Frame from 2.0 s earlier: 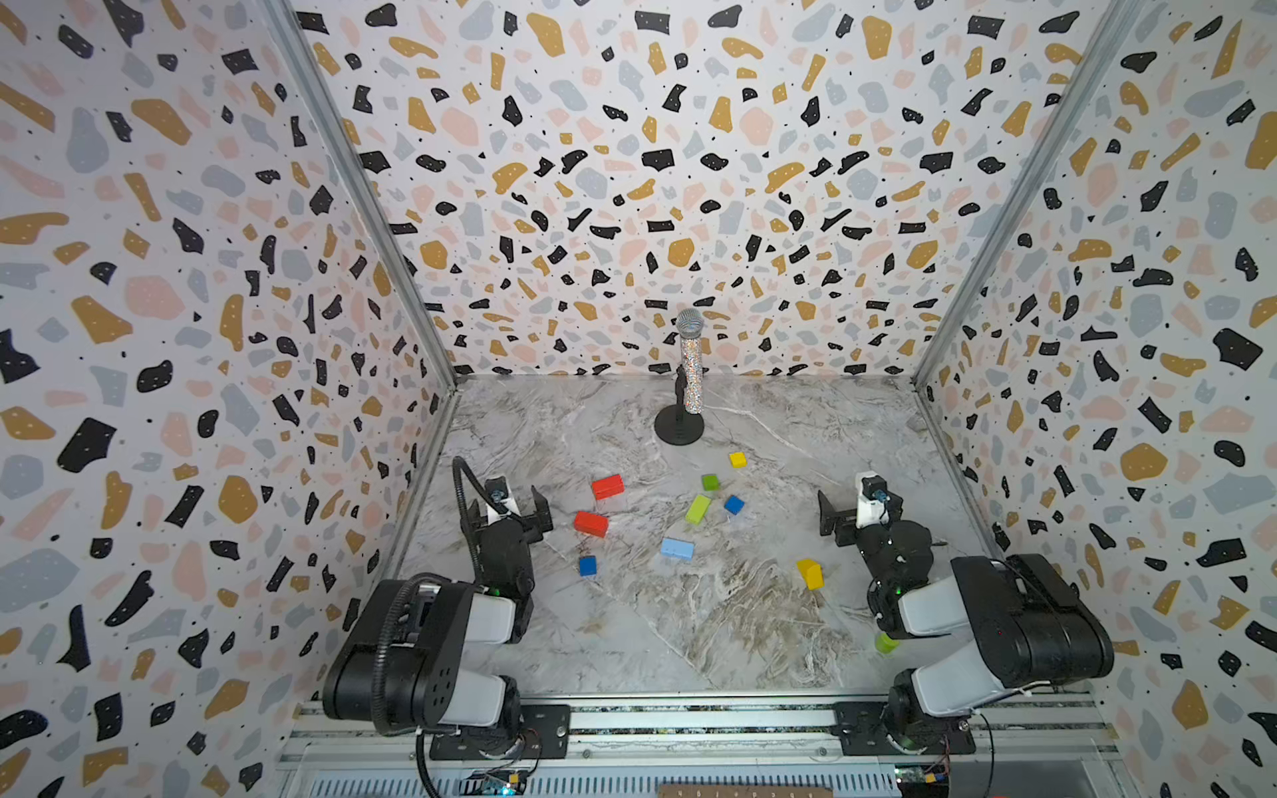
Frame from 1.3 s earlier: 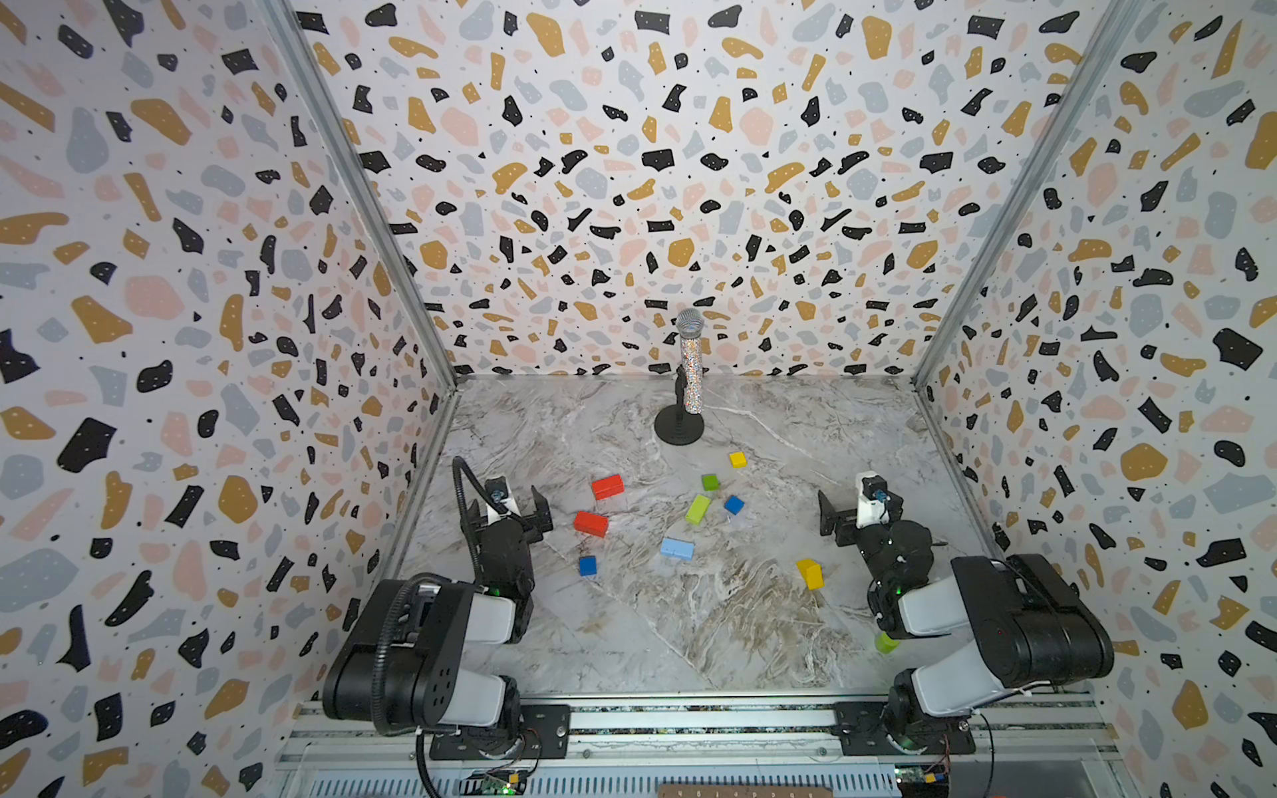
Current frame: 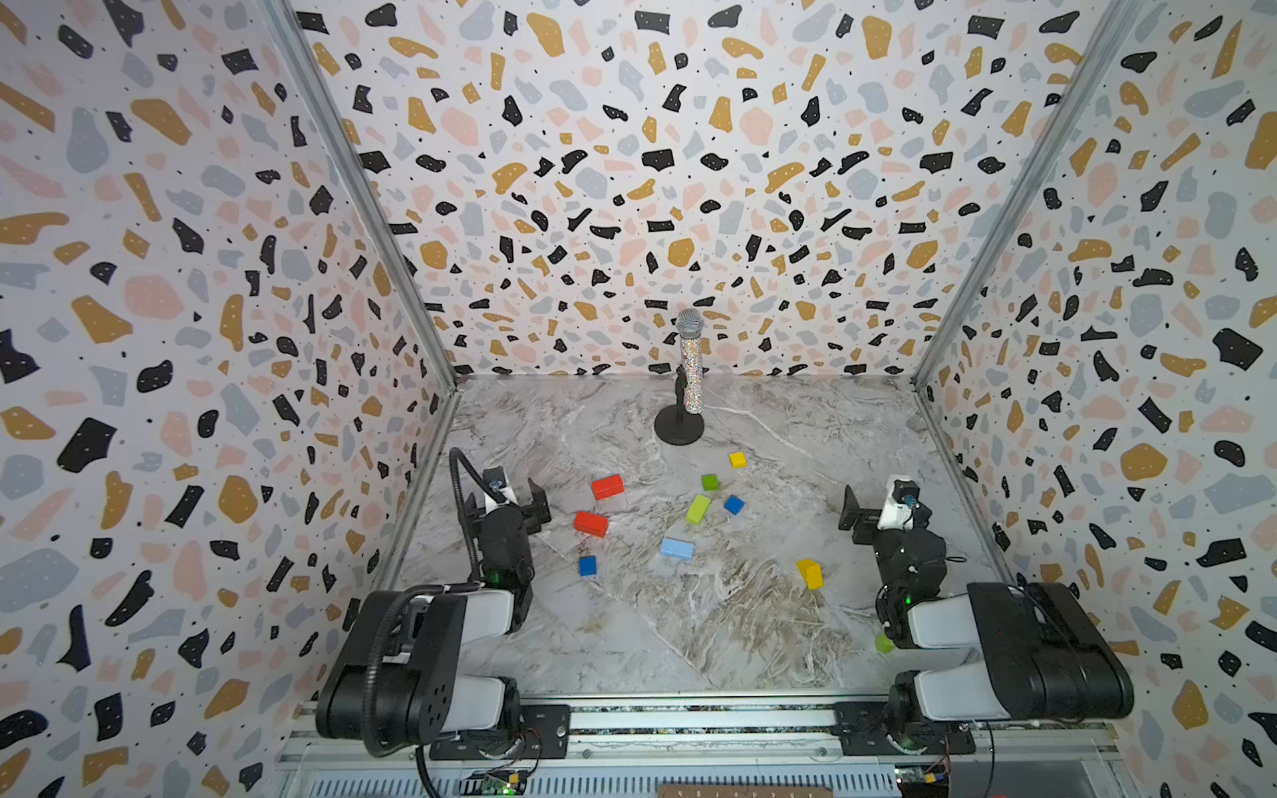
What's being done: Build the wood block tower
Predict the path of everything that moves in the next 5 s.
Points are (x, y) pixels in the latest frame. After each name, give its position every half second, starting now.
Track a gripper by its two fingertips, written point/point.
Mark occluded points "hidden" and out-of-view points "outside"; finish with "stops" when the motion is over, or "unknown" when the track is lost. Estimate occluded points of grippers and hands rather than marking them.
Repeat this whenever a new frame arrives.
robot's left gripper: (473, 490)/(526, 478) (501, 446)/(553, 431) (538, 463)/(593, 451) (561, 484)/(615, 481) (557, 507)/(609, 498) (538, 530)/(591, 517) (535, 532)/(587, 517) (536, 533)/(588, 517) (535, 522)/(587, 507) (528, 525)/(581, 507) (537, 528)/(589, 513)
robot's right gripper: (850, 487)/(902, 491) (839, 454)/(891, 466) (778, 487)/(823, 483) (733, 510)/(766, 496) (706, 519)/(733, 500) (683, 549)/(700, 525) (671, 562)/(685, 538) (671, 559)/(681, 542) (669, 560)/(678, 544) (670, 557)/(678, 546) (681, 549)/(692, 540)

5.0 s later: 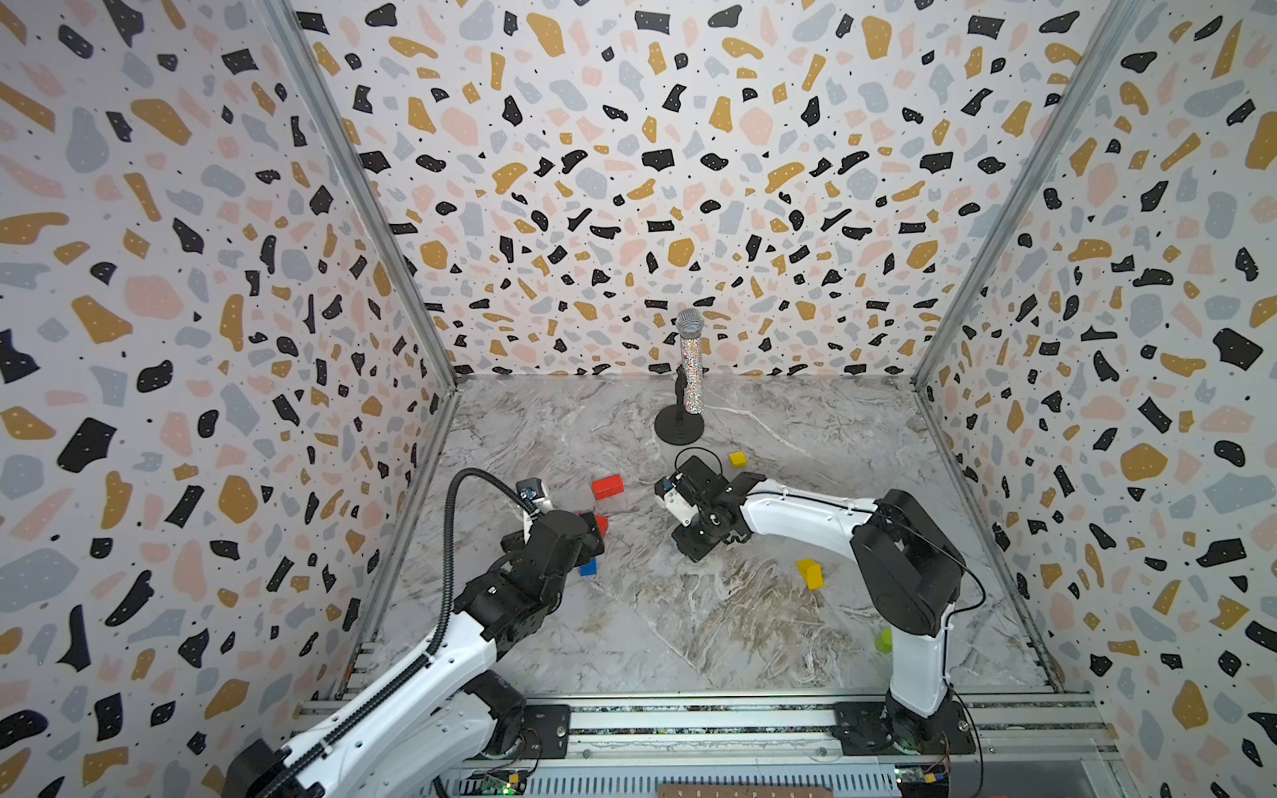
robot's left gripper: (537, 528)/(589, 513) (545, 523)/(597, 509) (555, 532)/(607, 523) (553, 538)/(603, 529) (557, 540)/(608, 531) (561, 540)/(611, 532) (569, 547)/(618, 541) (582, 532)/(631, 530) (600, 493)/(651, 499) (617, 491)/(657, 502) (642, 496)/(679, 509)
robot's right gripper: (681, 549)/(692, 540) (725, 534)/(738, 529) (738, 546)/(751, 543) (732, 557)/(746, 555) (737, 566)/(751, 565) (744, 562)/(758, 561) (743, 556)/(760, 555) (736, 541)/(761, 538) (754, 505)/(791, 497) (786, 501)/(820, 497) (783, 507)/(818, 503)

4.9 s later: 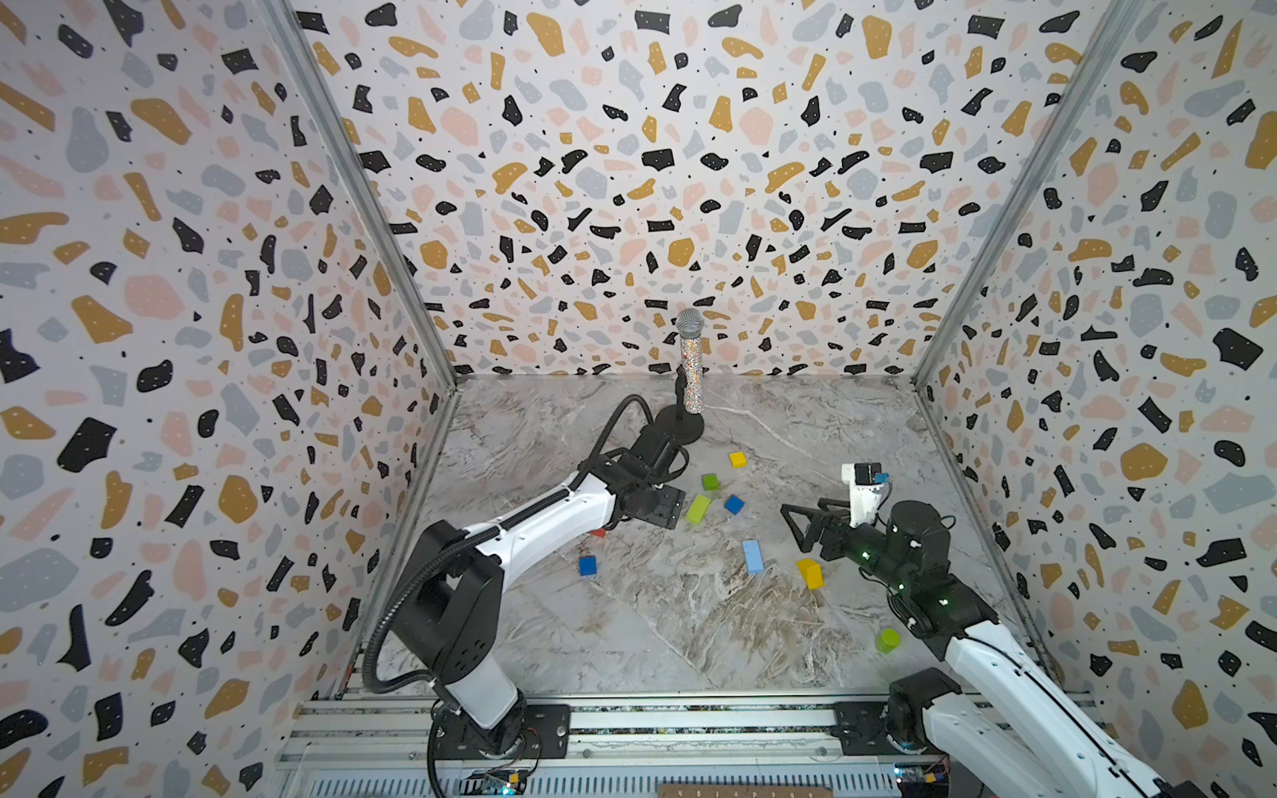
robot's left gripper: (638, 496)/(675, 508) (648, 491)/(683, 503) (664, 492)/(692, 501) (679, 498)/(703, 507) (687, 502)/(705, 508) (688, 505)/(706, 511) (692, 508)/(703, 512) (687, 510)/(698, 512) (688, 521)/(699, 522) (709, 539)/(721, 538) (723, 554)/(735, 553)
robot's right gripper: (783, 508)/(818, 503) (785, 504)/(821, 501) (791, 501)/(826, 500) (788, 502)/(823, 504) (787, 503)/(821, 504) (786, 504)/(820, 505) (786, 504)/(820, 505) (790, 503)/(824, 507) (800, 503)/(833, 511) (808, 501)/(841, 511) (810, 502)/(842, 512)

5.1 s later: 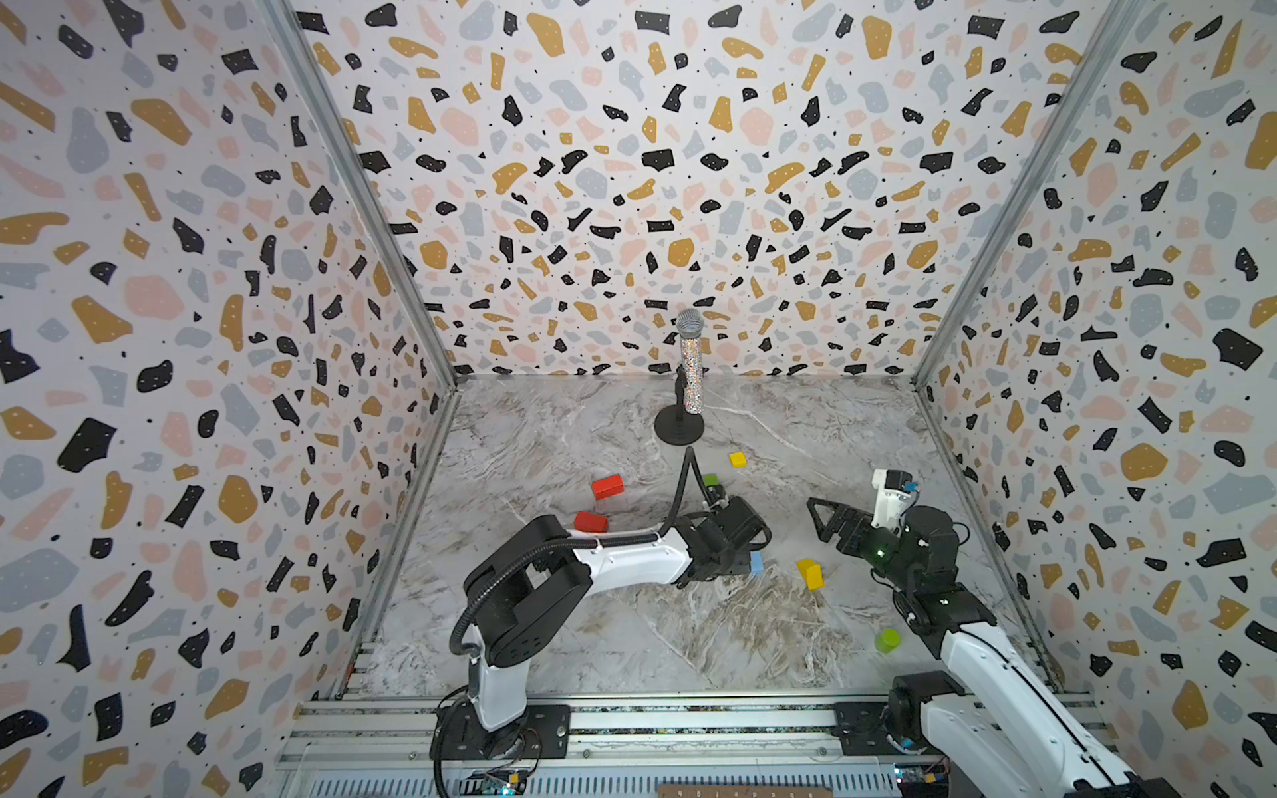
robot's left gripper: (726, 554)/(738, 553) (733, 553)/(745, 551) (729, 561)/(740, 558) (730, 561)/(745, 558) (725, 558)/(747, 554) (716, 557)/(720, 556) (714, 563)/(718, 563) (720, 563)/(724, 563) (726, 562)/(729, 561) (721, 553)/(729, 552) (669, 508)/(693, 504)
robot's right gripper: (811, 501)/(843, 512) (813, 501)/(845, 512) (812, 502)/(843, 513) (810, 504)/(841, 516) (810, 505)/(840, 516) (804, 523)/(813, 527) (773, 545)/(777, 546) (767, 553)/(772, 554) (770, 551)/(774, 552) (774, 535)/(782, 535) (749, 516)/(766, 514)

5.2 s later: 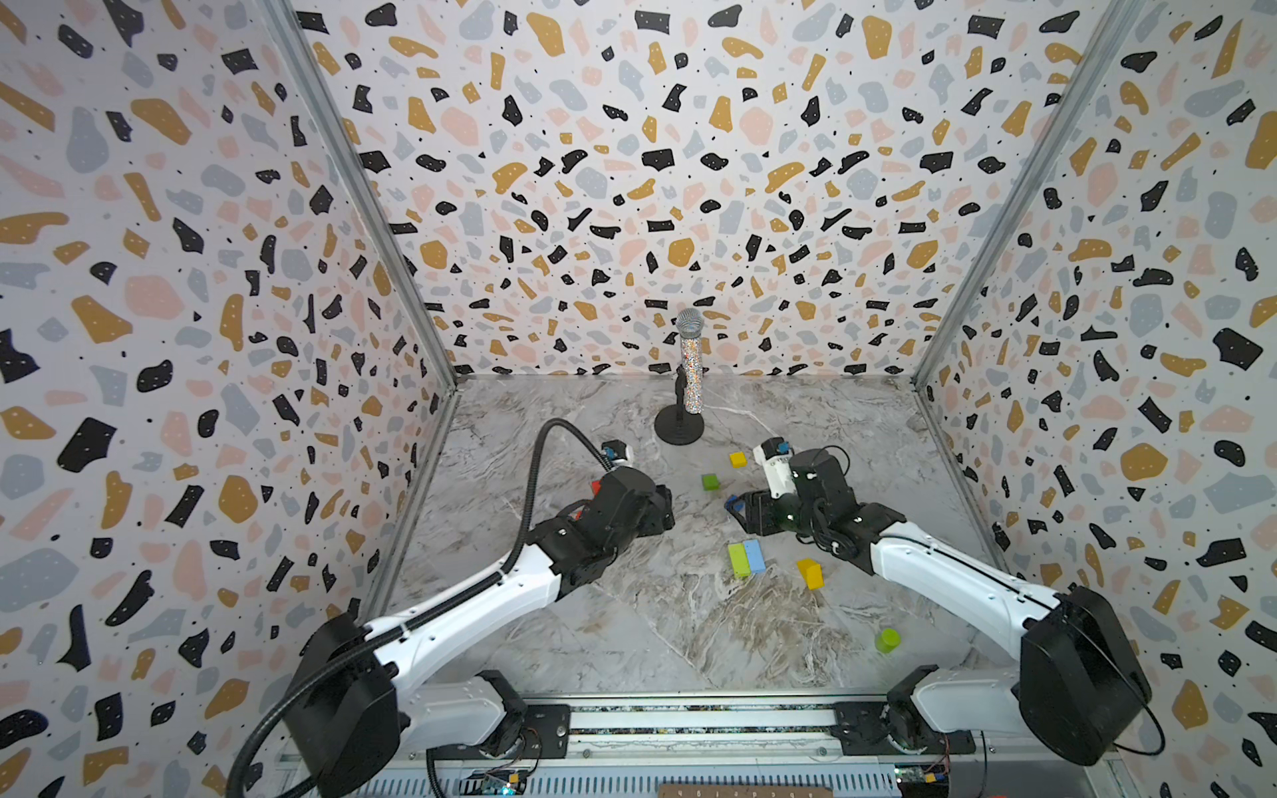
robot's left gripper: (627, 499)/(666, 492) (543, 495)/(594, 479) (508, 513)/(559, 492) (511, 515)/(562, 495) (515, 512)/(565, 493) (517, 513)/(567, 494) (520, 515)/(570, 498) (537, 513)/(585, 498) (553, 519)/(601, 506) stops
robot's right gripper: (726, 507)/(750, 502) (649, 499)/(681, 486) (604, 502)/(638, 487) (584, 490)/(621, 474) (586, 493)/(617, 479) (591, 493)/(617, 482) (616, 489)/(644, 477) (689, 497)/(718, 488) (722, 524)/(752, 517) (730, 535)/(759, 530) (730, 541)/(759, 535)

